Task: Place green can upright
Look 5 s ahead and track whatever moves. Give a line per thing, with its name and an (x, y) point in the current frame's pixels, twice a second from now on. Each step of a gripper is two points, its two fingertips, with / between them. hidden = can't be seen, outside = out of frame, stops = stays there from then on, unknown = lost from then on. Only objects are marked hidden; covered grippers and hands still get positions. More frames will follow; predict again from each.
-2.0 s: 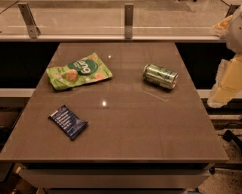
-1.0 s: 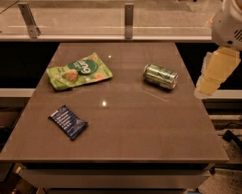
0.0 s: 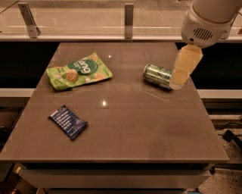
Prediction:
green can: (160, 77) (160, 77) (160, 77) (160, 77) (160, 77) (160, 77) (157, 79) (154, 82) (154, 82) (154, 82) (157, 81)
robot gripper: (175, 87)/(189, 33) (168, 81)/(181, 36) (163, 78)/(175, 40) (157, 80)/(170, 45) (152, 86)/(165, 53) (149, 94)/(162, 62) (149, 100)/(161, 70) (149, 99)/(159, 74) (150, 96)/(159, 74) (152, 94)/(159, 75) (154, 92)/(161, 74)

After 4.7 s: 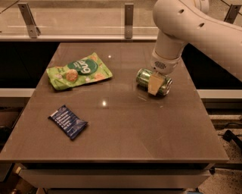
green can: (154, 82) (158, 80) (164, 76) (166, 70) (164, 62) (159, 59) (157, 61) (156, 64) (158, 67) (159, 68) (160, 68)
robot gripper: (152, 93)/(158, 75) (156, 92)/(162, 73) (160, 88)/(166, 69) (162, 82)/(167, 63) (160, 74)/(163, 56) (154, 72)/(158, 54) (151, 74)/(155, 57) (150, 75)/(154, 61) (151, 77)/(155, 63) (152, 77)/(156, 64) (152, 78)/(156, 65)

